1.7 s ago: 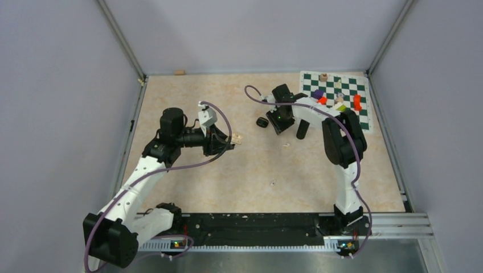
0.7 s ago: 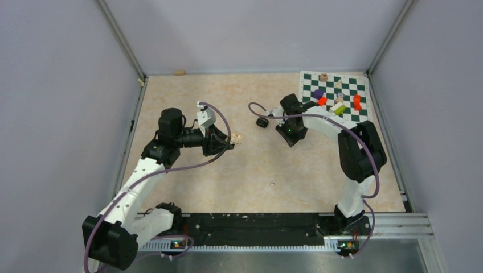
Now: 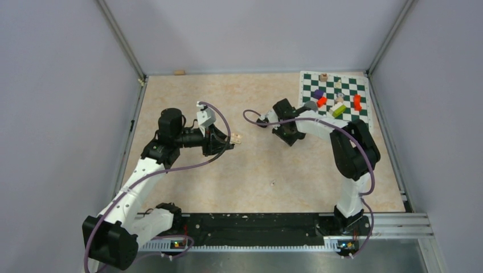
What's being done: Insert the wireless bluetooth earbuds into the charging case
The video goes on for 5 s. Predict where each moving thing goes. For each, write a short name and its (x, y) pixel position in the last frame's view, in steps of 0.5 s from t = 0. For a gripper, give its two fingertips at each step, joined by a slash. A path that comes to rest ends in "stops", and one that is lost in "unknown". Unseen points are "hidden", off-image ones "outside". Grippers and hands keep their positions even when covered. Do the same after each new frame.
small beige earbud: hidden hidden hidden hidden hidden (276, 123) (278, 127) (284, 130) hidden hidden hidden
robot's right gripper: (289, 145)/(291, 142) (283, 136)/(285, 134) (283, 134)/(286, 131) (286, 130)/(288, 127) (283, 126)/(286, 123) (280, 123)/(283, 120) (274, 123)/(277, 120) (274, 129)/(278, 126) (284, 128)/(288, 124) (287, 133)/(291, 128) (285, 133)/(288, 130)

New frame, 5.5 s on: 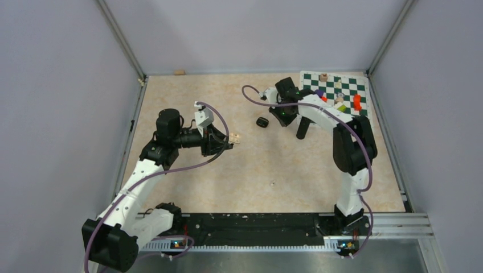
beige charging case: (235, 138) (232, 134) (231, 132) (231, 134) (231, 134) (231, 134) (230, 133) (231, 125) (234, 117) (237, 123) (236, 125)
robot's left gripper: (231, 141)/(233, 146) (229, 136)/(231, 141) (228, 136)/(230, 141) (228, 136)/(230, 141) (228, 136)/(230, 141) (228, 137)/(230, 142) (228, 137)/(230, 142) (225, 129)/(228, 133) (232, 119)/(235, 124) (237, 128)/(239, 132) (237, 130)/(239, 134)
robot's right gripper: (282, 125)/(284, 123) (275, 141)/(276, 138) (267, 157)/(268, 151) (268, 154)/(272, 146) (268, 158)/(271, 152) (266, 156)/(269, 152) (267, 154)/(268, 152) (273, 124)/(275, 122) (264, 108)/(266, 105) (251, 123)/(253, 119) (247, 125)/(249, 122)

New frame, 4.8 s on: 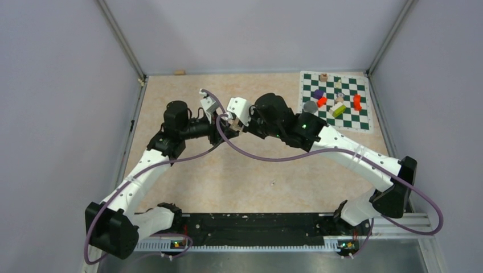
beige charging case: (236, 125) (235, 125) (234, 126) (233, 127) (232, 129) hidden hidden hidden hidden hidden (222, 131)
robot's left gripper: (237, 129)/(239, 133) (237, 129)/(239, 133) (236, 130)/(238, 134) (235, 130)/(238, 134) (235, 132)/(237, 136) (229, 136)/(231, 141) (226, 133)/(228, 139) stops
robot's right gripper: (248, 125)/(249, 122) (246, 127)/(247, 123) (245, 128)/(246, 124) (244, 128)/(245, 124) (241, 127)/(242, 124) (240, 125)/(241, 121) (237, 129)/(238, 125) (234, 131)/(234, 127) stops

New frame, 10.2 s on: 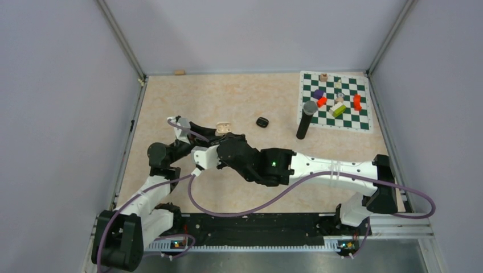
robot's left gripper: (224, 131)/(226, 136) (223, 125)/(225, 129) (225, 129)/(227, 133) (227, 132)/(228, 136) (228, 133)/(229, 137) (228, 133)/(229, 137) (228, 133)/(229, 137) (228, 140)/(229, 145) stops
robot's right gripper: (228, 137)/(228, 134) (245, 130)/(245, 126) (247, 130)/(248, 127) (239, 136)/(240, 133) (236, 135)/(237, 132) (237, 133)/(238, 130) (245, 122)/(246, 119) (241, 126)/(241, 123) (236, 131)/(236, 128) (234, 134)/(234, 131) (234, 135)/(234, 132)

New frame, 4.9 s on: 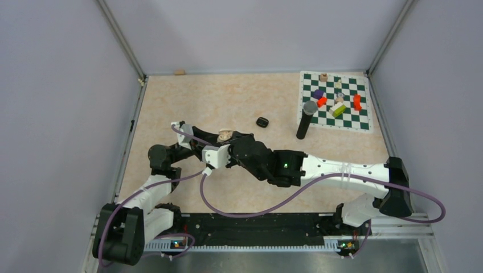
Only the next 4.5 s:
robot's right gripper: (234, 135)/(234, 132) (232, 136)/(232, 133) (232, 136)/(232, 134) (231, 136)/(231, 133) (231, 140)/(231, 137) (229, 146)/(229, 137) (228, 136)/(231, 118) (249, 121)/(258, 100) (231, 138)/(236, 115) (228, 140)/(232, 118)

